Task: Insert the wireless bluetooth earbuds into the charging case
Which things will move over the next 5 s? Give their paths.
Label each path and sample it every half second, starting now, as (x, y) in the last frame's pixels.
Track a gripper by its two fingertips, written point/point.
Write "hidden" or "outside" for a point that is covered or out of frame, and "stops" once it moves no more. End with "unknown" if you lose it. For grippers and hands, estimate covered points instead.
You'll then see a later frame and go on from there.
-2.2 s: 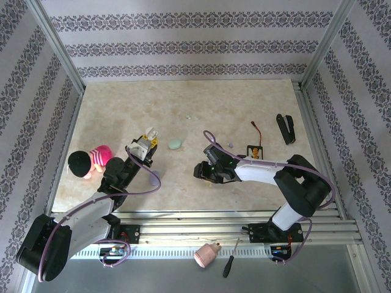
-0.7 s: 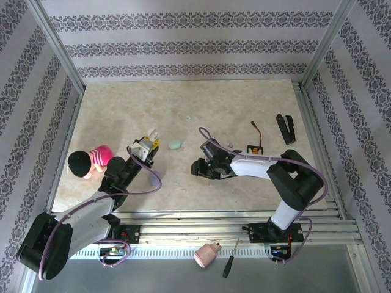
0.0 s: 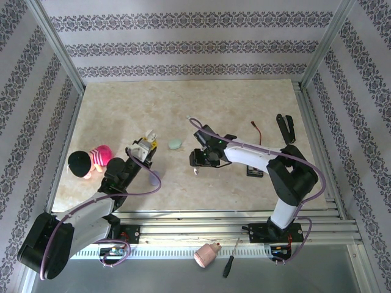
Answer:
white earbud: (196, 171) (196, 171) (196, 171) (196, 171) (196, 172) (195, 168) (195, 161) hidden hidden hidden hidden
white round charging case: (150, 136) (137, 136) (137, 138) (137, 139) (138, 139) (141, 138) (152, 134) (171, 134) (173, 132) stops
robot's left gripper: (151, 138)/(154, 140) (136, 138)/(140, 139) (136, 140)/(140, 141) (136, 140)/(140, 142) (137, 141)/(141, 142) (139, 141)/(143, 143) (154, 137)/(157, 139) (172, 136)/(175, 139) (177, 134)/(179, 137) stops
robot's right gripper: (193, 163)/(203, 163) (191, 163)/(201, 161) (191, 168)/(198, 166) (192, 170)/(199, 167) (194, 171)/(199, 169) (195, 171)/(198, 169) (194, 150)/(198, 149) (188, 131)/(192, 130) (179, 129)/(182, 128) (176, 130)/(180, 129) (175, 130)/(178, 128)

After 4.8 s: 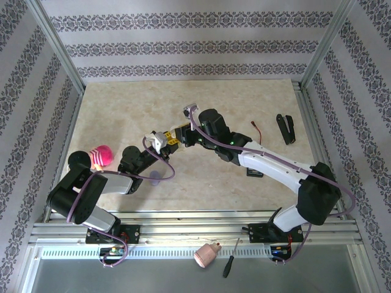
white earbud: hidden hidden hidden hidden hidden (178, 137) (179, 138) (179, 139) (180, 144) (181, 146) hidden
white round charging case: (175, 131) (175, 131) (175, 131) (174, 130) (175, 132) (178, 136) (179, 136) (179, 137) (180, 141) (181, 144) (181, 146)
robot's left gripper: (177, 134)/(179, 136) (176, 133)/(179, 135) (176, 133)/(178, 136) (175, 133)/(178, 135) (177, 134)/(179, 137) (180, 137)/(182, 141) (180, 138)/(182, 142) (180, 138)/(183, 141) (180, 142)/(182, 145) stops
robot's right gripper: (176, 130)/(179, 129) (176, 129)/(179, 128) (176, 131)/(180, 129) (175, 133)/(180, 131) (183, 129)/(194, 126) (189, 135)/(199, 132) (184, 142)/(193, 138) (179, 142)/(189, 137) (183, 137)/(194, 132) (180, 131)/(193, 131) (184, 141)/(196, 138)

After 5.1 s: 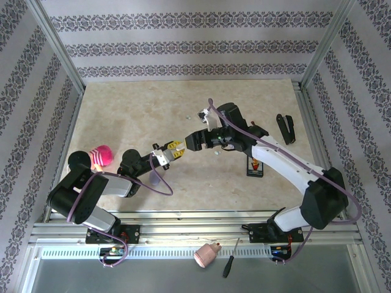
white round charging case: (181, 146) (183, 153) (182, 159) (182, 159) (193, 145) (207, 124) (207, 121) (209, 121) stops
robot's left gripper: (181, 144)/(183, 148) (183, 151)/(184, 155) (183, 157)/(184, 162) (183, 158)/(184, 162) (177, 144)/(185, 165) (168, 140)/(180, 161) (167, 140)/(179, 159) (164, 137)/(177, 154) (171, 137)/(178, 150) (173, 141)/(177, 149) (173, 145)/(176, 153)
robot's right gripper: (185, 142)/(197, 138) (195, 162)/(197, 143) (188, 164)/(187, 155) (187, 162)/(187, 156) (197, 152)/(198, 147) (208, 126)/(211, 126) (207, 120)/(211, 122) (214, 118)/(226, 122) (220, 124)/(234, 125) (221, 128)/(234, 128) (221, 128)/(234, 128)

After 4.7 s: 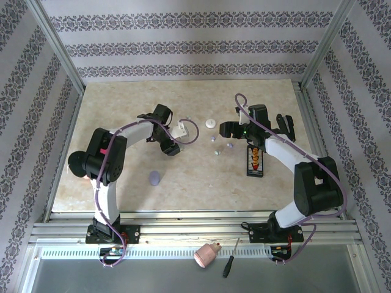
mint green charging case: (177, 144) (178, 144) (183, 140) (186, 140) (189, 141) (189, 142) (189, 140) (191, 131) (189, 130) stops
robot's left gripper: (173, 142)/(177, 151) (174, 146)/(176, 151) (178, 140)/(180, 146) (186, 139)/(187, 146) (186, 140)/(187, 147) (187, 142)/(188, 149) (185, 138)/(189, 157) (184, 120)/(191, 139) (186, 123)/(190, 137) stops
robot's right gripper: (221, 128)/(234, 128) (221, 128)/(234, 128) (214, 134)/(223, 138) (194, 142)/(200, 148) (191, 141)/(195, 145) (189, 142)/(192, 145) (192, 139)/(194, 142) (196, 128)/(196, 131) (192, 130)/(191, 132) stops

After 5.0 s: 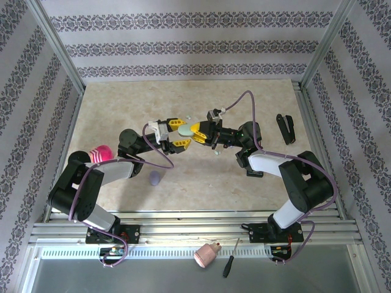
mint green charging case: (186, 130) (186, 130) (186, 129) (186, 129) (185, 129) (185, 129) (186, 131) (186, 133) (183, 137) (182, 144) (181, 145)
robot's left gripper: (186, 124)/(190, 139) (186, 125)/(190, 138) (186, 125)/(190, 137) (186, 124)/(190, 137) (187, 125)/(190, 135) (187, 125)/(190, 135) (188, 127)/(190, 135) (187, 130)/(189, 138) (184, 136)/(186, 143) (183, 143)/(184, 150) (182, 146)/(184, 153)
robot's right gripper: (191, 129)/(190, 131) (191, 129)/(190, 131) (191, 128)/(190, 131) (191, 128)/(190, 131) (191, 128)/(190, 131) (190, 128)/(189, 131) (192, 123)/(189, 132) (205, 119)/(203, 124) (202, 123)/(208, 122) (196, 149)/(201, 133) (185, 150)/(189, 133)

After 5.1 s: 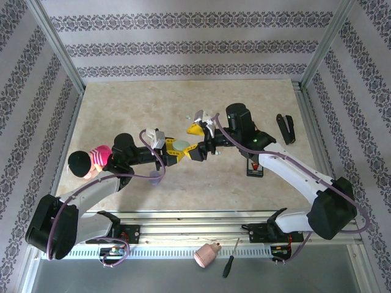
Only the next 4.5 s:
mint green charging case: (181, 145) (180, 144) (180, 143) (178, 142) (177, 140) (174, 138) (163, 135) (156, 131) (149, 128) (145, 126)
robot's left gripper: (182, 145)/(184, 152) (182, 145)/(183, 152) (181, 146)/(183, 153) (181, 146)/(183, 154) (178, 142)/(181, 149) (176, 140)/(180, 147) (162, 135)/(167, 140) (149, 129)/(155, 133) (145, 127)/(151, 131) (145, 127)/(151, 131)
robot's right gripper: (184, 150)/(188, 133) (182, 149)/(187, 132) (183, 142)/(190, 127) (184, 138)/(192, 123) (208, 128)/(221, 117) (214, 137)/(228, 136) (215, 149)/(226, 143) (216, 150)/(222, 144) (215, 152)/(220, 146) (216, 154)/(220, 149)

